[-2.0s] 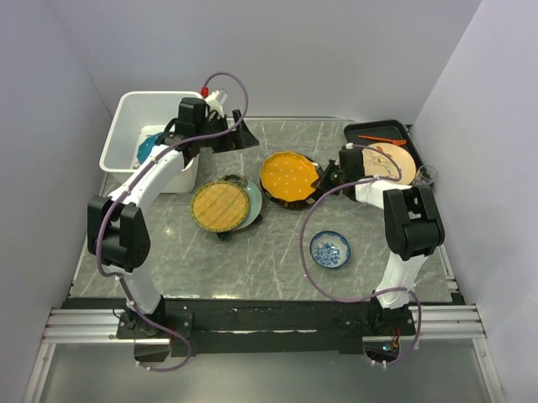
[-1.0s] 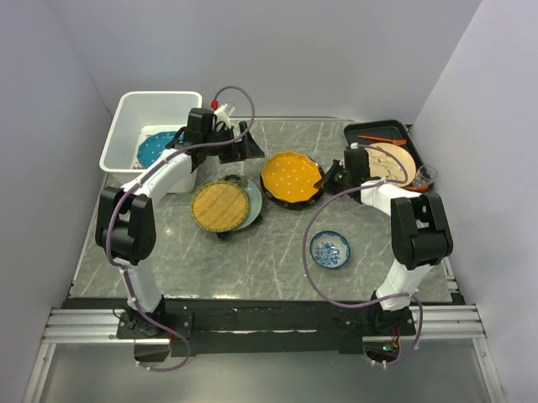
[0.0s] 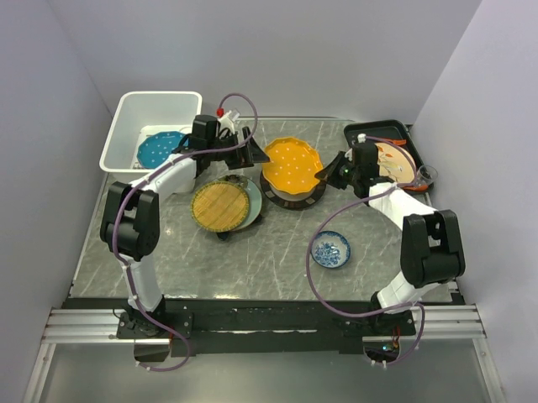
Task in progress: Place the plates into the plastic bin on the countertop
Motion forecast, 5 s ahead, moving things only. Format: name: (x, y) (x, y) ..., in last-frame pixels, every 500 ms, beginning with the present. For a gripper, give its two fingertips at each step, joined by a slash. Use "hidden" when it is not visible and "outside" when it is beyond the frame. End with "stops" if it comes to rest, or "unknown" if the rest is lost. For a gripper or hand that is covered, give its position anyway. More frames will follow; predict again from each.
orange dotted plate: (292, 165) (291, 165) (289, 165) (288, 172) (284, 173) (282, 171) (263, 157) (239, 131) (211, 118) (183, 114) (162, 114)
robot's left gripper: (254, 165)/(269, 159) (261, 166)/(273, 162) (266, 165)/(267, 165) (265, 170)/(267, 169) (263, 172)/(266, 172) (259, 169)/(261, 168) (240, 158)/(242, 157) (214, 133)/(216, 132) (186, 125)/(188, 124) (161, 122)/(163, 120) (138, 124)/(140, 122)
robot's right gripper: (318, 176)/(318, 176) (317, 175)/(317, 175) (315, 175)/(315, 175) (306, 162)/(320, 173) stops

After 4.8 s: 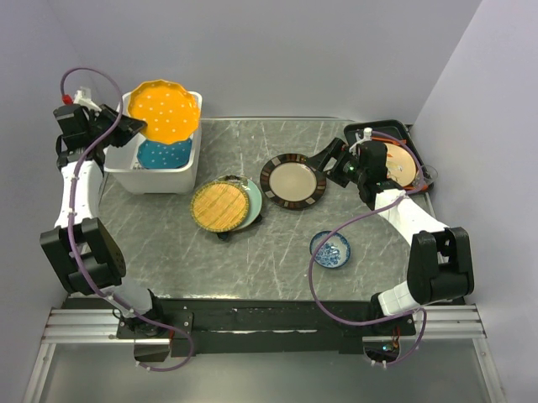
orange dotted plate: (164, 111) (157, 120) (157, 133) (162, 139) (164, 142) (164, 145) stops
robot's left gripper: (143, 124)/(144, 122) (134, 130)/(135, 127) (139, 144)/(141, 142) (143, 152)/(145, 149) (147, 149)/(149, 146) (144, 158)/(155, 145) (139, 160)/(157, 142) (125, 138)/(144, 120) (145, 126)/(164, 109) (170, 116)/(190, 103) (192, 117)/(212, 107)
robot's right gripper: (307, 161)/(323, 172) (307, 162)/(323, 173) (307, 163)/(323, 174) (306, 166)/(323, 176) (306, 169)/(323, 179) (305, 169)/(322, 180) (305, 170)/(322, 180) (306, 172)/(323, 182) (308, 173)/(326, 183) (314, 177)/(333, 187) (317, 187)/(330, 193)

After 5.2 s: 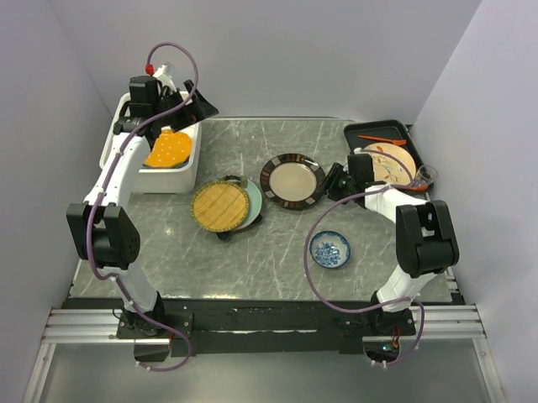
robot's left gripper: (197, 120)/(217, 110) (208, 126)/(228, 116) (217, 132)/(236, 123) (241, 149)/(260, 143) (260, 161)/(278, 157) (264, 164)/(282, 160) (263, 168)/(281, 164) (262, 169)/(280, 165) (261, 172)/(279, 168) stops
robot's right gripper: (318, 190)/(329, 196) (322, 193)/(322, 193) (323, 192)/(323, 192) (327, 187)/(327, 187) (333, 185)/(333, 185) (323, 191)/(332, 197) (318, 193)/(325, 199) (319, 186)/(325, 192) (318, 188)/(319, 189) (323, 184)/(323, 184) (331, 187)/(331, 187)

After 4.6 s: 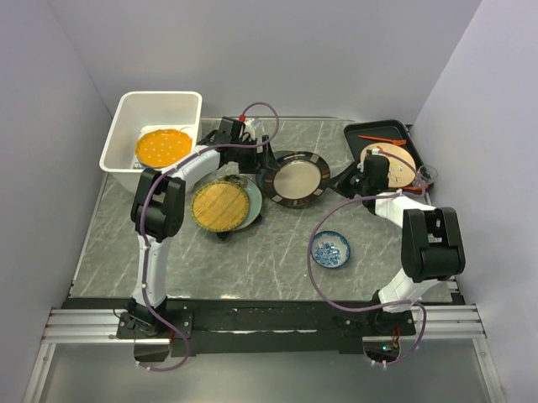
beige plate with dark striped rim: (297, 180) (298, 181) (298, 182) (297, 182) (297, 182) (298, 181) (297, 180) (293, 177) (285, 173) (277, 168) (270, 158)
robot's left gripper: (261, 173)/(279, 169) (264, 174)/(281, 171) (270, 176)/(285, 171) (271, 175)/(281, 170) (270, 177)/(279, 173) (272, 173)/(274, 172) (272, 172)/(272, 172) (272, 166)/(272, 166) (264, 163)/(264, 163) (253, 156)/(253, 156) (245, 145)/(245, 145)
robot's right gripper: (327, 183)/(327, 183) (332, 188)/(332, 188) (328, 189)/(328, 189) (328, 189)/(328, 189) (327, 187)/(327, 187) (328, 186)/(328, 186) (328, 188)/(328, 188) (322, 187)/(325, 191) (314, 178)/(323, 188) (314, 171)/(323, 182) (314, 172)/(324, 183)

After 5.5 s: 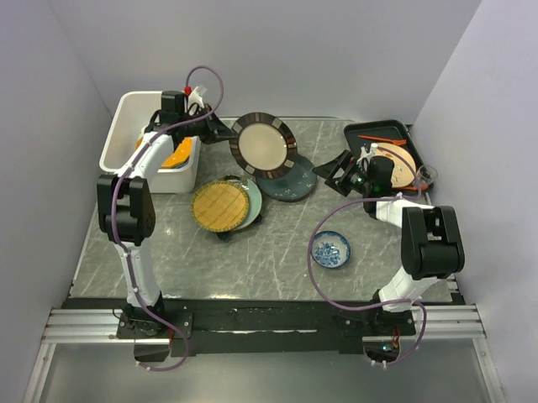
beige plate with dark striped rim: (263, 145) (245, 134) (219, 124) (191, 117) (165, 119) (151, 121) (150, 127) (152, 140) (155, 146) stops
robot's left gripper: (236, 135)/(236, 135) (218, 125)/(218, 125) (188, 119)/(188, 119) (161, 116)/(161, 116) (134, 124)/(134, 124) (122, 126)/(122, 126) (122, 133)/(122, 133) (126, 143)/(126, 143) (131, 147)/(131, 147) (131, 149)/(132, 147) (132, 159)/(136, 151)

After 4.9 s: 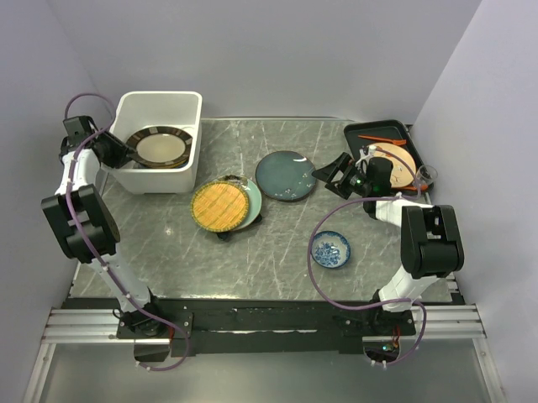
dark teal plate: (286, 175) (286, 175) (286, 175) (286, 175) (286, 175) (286, 175) (286, 175) (285, 175) (285, 175) (289, 176) (296, 170)
robot's left gripper: (131, 157)/(136, 151) (127, 158)/(140, 140) (120, 153)/(137, 133) (116, 140)/(134, 120) (141, 109)/(162, 95) (191, 117)/(212, 108) (215, 124)/(236, 118) (221, 127)/(242, 121) (228, 136)/(249, 131) (228, 141)/(249, 136) (227, 145)/(248, 140)
robot's right gripper: (313, 173)/(325, 185) (313, 174)/(325, 186) (313, 174)/(325, 186) (313, 176)/(325, 188) (314, 179)/(328, 192) (317, 181)/(328, 192) (311, 181)/(318, 189) (306, 182)/(311, 188) (307, 184)/(307, 184) (312, 184)/(312, 184) (319, 176)/(320, 176)

